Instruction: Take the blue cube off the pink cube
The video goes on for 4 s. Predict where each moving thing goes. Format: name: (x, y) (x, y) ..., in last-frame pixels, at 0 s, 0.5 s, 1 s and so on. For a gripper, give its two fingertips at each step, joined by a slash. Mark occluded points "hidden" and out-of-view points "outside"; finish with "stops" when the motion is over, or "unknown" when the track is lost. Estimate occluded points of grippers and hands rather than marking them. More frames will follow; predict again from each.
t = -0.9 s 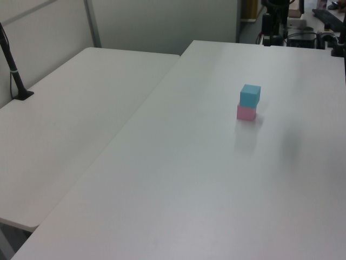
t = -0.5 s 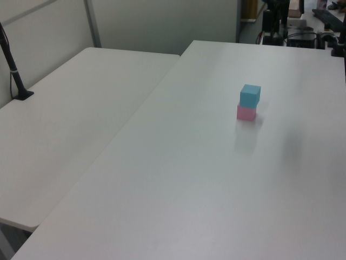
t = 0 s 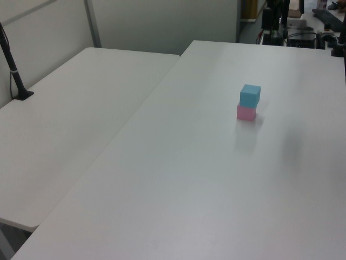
blue cube: (250, 96) (250, 96) (250, 96) (250, 96) (250, 96) (248, 95) (241, 108) (234, 130) (231, 145)
gripper: (275, 31)/(268, 41) (270, 31)/(262, 41) (261, 37)/(253, 47) (254, 67)/(249, 79) (255, 83)/(251, 95) (254, 91)/(252, 100) (244, 94)/(241, 103) (237, 133)/(235, 145) (233, 123)/(228, 140)

